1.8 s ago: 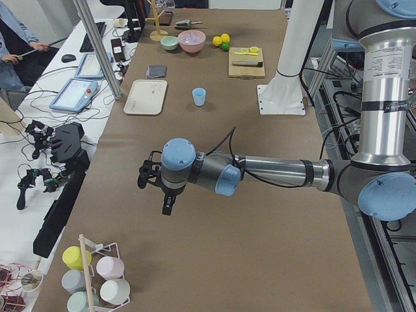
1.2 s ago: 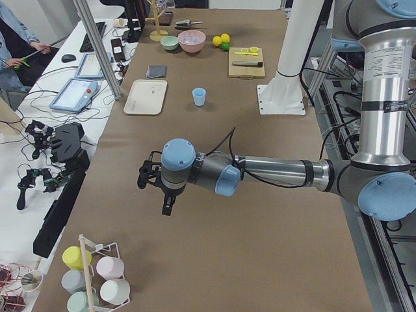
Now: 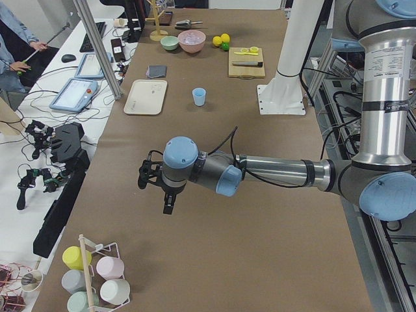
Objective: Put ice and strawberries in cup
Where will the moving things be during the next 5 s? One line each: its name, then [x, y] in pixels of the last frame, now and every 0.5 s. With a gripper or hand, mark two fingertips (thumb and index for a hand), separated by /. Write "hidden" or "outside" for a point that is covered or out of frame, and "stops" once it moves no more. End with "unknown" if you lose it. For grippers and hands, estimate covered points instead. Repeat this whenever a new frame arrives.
right gripper: outside outside [192, 16]/[193, 14] [192, 23]/[193, 21] [192, 32]/[193, 30] [192, 41]/[192, 39] [192, 43]/[192, 40] stops

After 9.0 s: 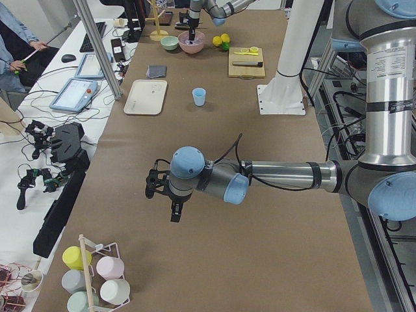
clear ice cube: [191, 43] [191, 42] [191, 42] [191, 42] [189, 43] [187, 44] [192, 58] [198, 74] [199, 80] [199, 87] hidden
right gripper: [191, 44]/[192, 42] [191, 43]/[192, 42] [191, 43]/[191, 41] [191, 43]/[191, 41] [189, 44]/[189, 42] [187, 45]/[188, 43] [192, 59]/[193, 57] [198, 74]/[198, 72] [199, 81]/[199, 79] [199, 87]/[199, 85] [198, 90]/[199, 87]
hand on the left: [22, 62]/[27, 68] [22, 62]/[27, 68] [22, 62]/[27, 68] [22, 62]/[26, 68] [21, 62]/[25, 68] [21, 62]/[24, 68] [18, 58]/[21, 62] [14, 54]/[18, 57] [15, 57]/[19, 60] [16, 59]/[20, 64] [16, 61]/[20, 66]

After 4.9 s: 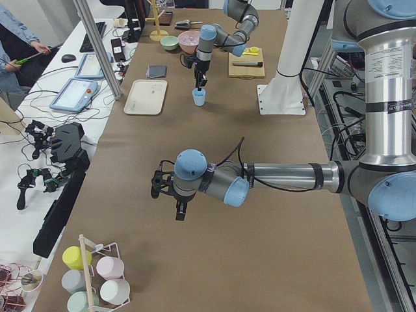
right gripper: [199, 92]/[200, 89] [192, 77]/[192, 74] [185, 62]/[184, 59] [183, 47]/[180, 45] [191, 36]/[186, 34] [193, 39]/[187, 36] [195, 41]/[188, 38] [195, 43]/[188, 40] stops
hand on the left: [16, 61]/[20, 66] [16, 61]/[20, 66] [16, 61]/[20, 66] [16, 61]/[20, 66] [16, 61]/[20, 65] [15, 60]/[20, 64] [13, 58]/[19, 63] outside outside outside [1, 42]/[2, 47]
hand on the right: [45, 47]/[49, 52] [45, 47]/[49, 52] [45, 47]/[49, 52] [45, 47]/[49, 52] [45, 47]/[49, 52] [44, 47]/[49, 51] [43, 46]/[48, 50] [38, 45]/[42, 51] [30, 45]/[34, 51] [28, 46]/[31, 53] [26, 49]/[30, 55]

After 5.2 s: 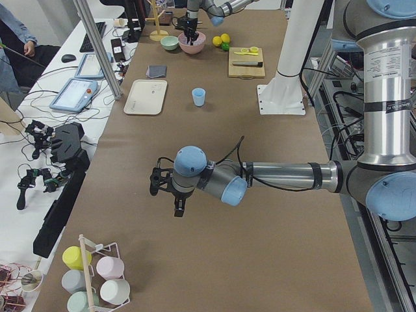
clear ice cube: [190, 44] [188, 50] [187, 56] [188, 65] [193, 77] [196, 83] [198, 86] [201, 89] hidden hidden hidden
left gripper: [178, 216]/[179, 213] [179, 218]/[180, 215] [180, 220]/[180, 216] [180, 221]/[181, 218] [181, 223]/[181, 220] stops
right gripper: [192, 45]/[188, 43] [190, 51]/[187, 49] [188, 57]/[185, 56] [189, 66]/[187, 65] [194, 77]/[192, 76] [197, 84]/[195, 82] [199, 87]/[197, 86] [201, 90]/[199, 89] [201, 91]/[199, 90] [201, 92]/[198, 91] [193, 83]/[191, 81]

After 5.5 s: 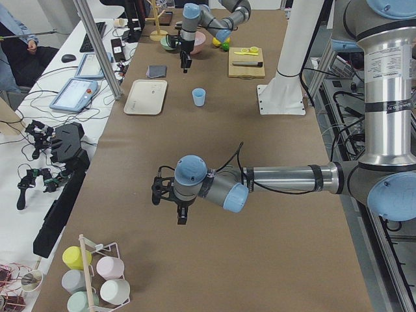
right gripper: [186, 73]/[184, 71] [186, 53]/[184, 52] [186, 35]/[185, 34] [187, 36]/[186, 35] [188, 37]/[187, 36] [188, 40]/[187, 39] [189, 42]/[188, 41] stops
hand on the right: [29, 47]/[32, 54] [31, 48]/[36, 54] [34, 49]/[39, 55] [36, 50]/[41, 55] [38, 50]/[44, 55] stops

